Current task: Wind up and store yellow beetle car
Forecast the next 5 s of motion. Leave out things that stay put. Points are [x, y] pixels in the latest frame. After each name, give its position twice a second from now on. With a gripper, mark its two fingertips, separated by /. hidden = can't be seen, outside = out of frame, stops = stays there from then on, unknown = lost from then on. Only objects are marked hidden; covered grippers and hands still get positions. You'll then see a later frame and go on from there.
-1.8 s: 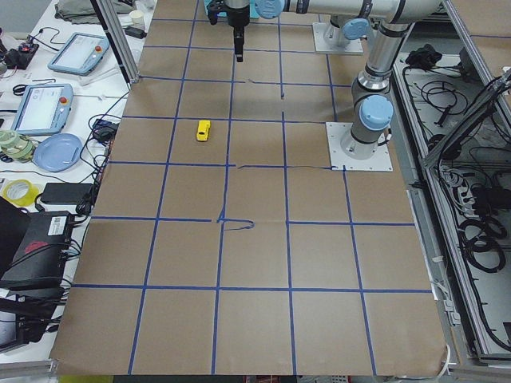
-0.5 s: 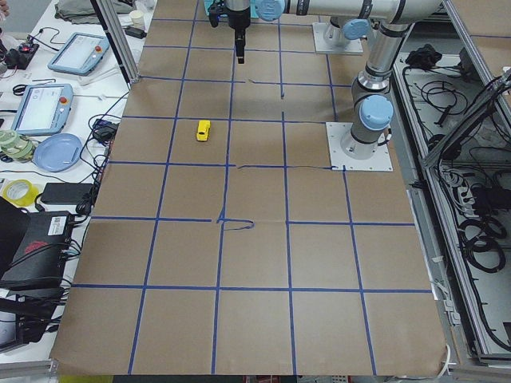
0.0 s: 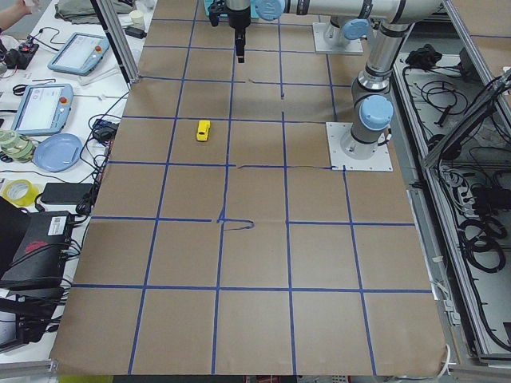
robot's left gripper: [242, 63]/[242, 47] [241, 62]/[243, 46] [240, 63]/[242, 47] [240, 64]/[242, 48] [238, 70]/[239, 54] [239, 72]/[232, 57] [240, 92]/[225, 80] [229, 107]/[211, 98] [218, 115]/[198, 108] [212, 125]/[193, 119] [213, 130]/[194, 126]

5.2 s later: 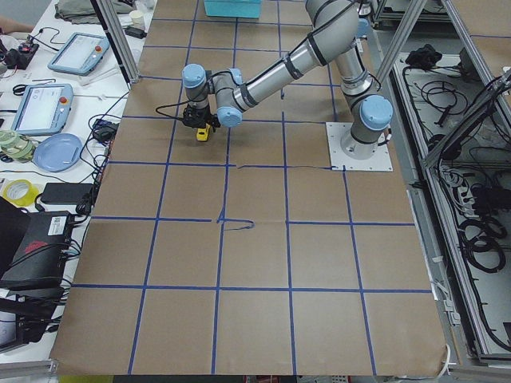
yellow toy beetle car: [203, 130] [203, 130] [204, 128] [205, 124] [206, 120] [206, 119] [206, 122] [205, 126] [203, 131] [202, 136] [202, 138]
robot's left gripper: [214, 130]/[195, 127] [213, 131]/[197, 129] [208, 129]/[199, 128] [207, 119]/[198, 117] [210, 116]/[201, 116] [211, 118]/[202, 119] [210, 122]/[200, 122] [209, 126]/[200, 126] [207, 131]/[198, 131] [207, 136]/[197, 135] [207, 139]/[198, 139]

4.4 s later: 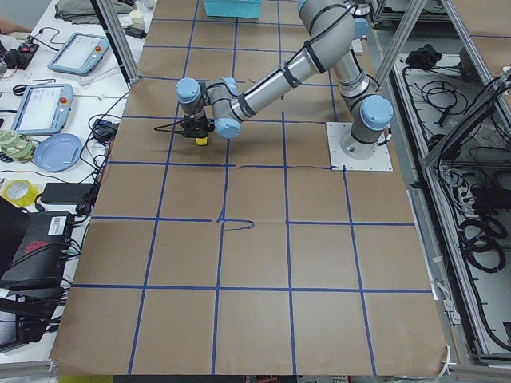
yellow toy beetle car: [202, 135] [202, 138] [202, 141] [202, 144] [204, 124] [206, 101] [211, 54] hidden hidden hidden hidden
robot's left gripper: [207, 135]/[197, 134] [207, 138]/[198, 138] [207, 141]/[198, 140] [207, 144]/[198, 143] [210, 143]/[192, 142] [204, 132]/[186, 126] [209, 109]/[196, 95] [225, 81]/[220, 66] [231, 74]/[231, 59] stops
robot's right gripper: outside outside outside outside outside outside outside [246, 4]/outside [245, 19]/[240, 9] [246, 26]/[231, 21] [236, 20]/[219, 20]

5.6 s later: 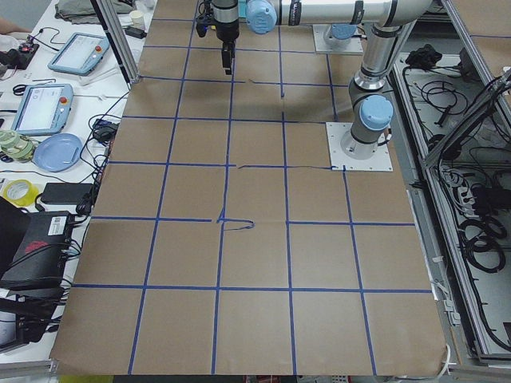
robot's right gripper: [228, 14]/[212, 16] [227, 17]/[211, 16] [225, 19]/[210, 18] [224, 21]/[213, 21] [222, 21]/[214, 20] [220, 15]/[213, 15] outside outside outside outside outside

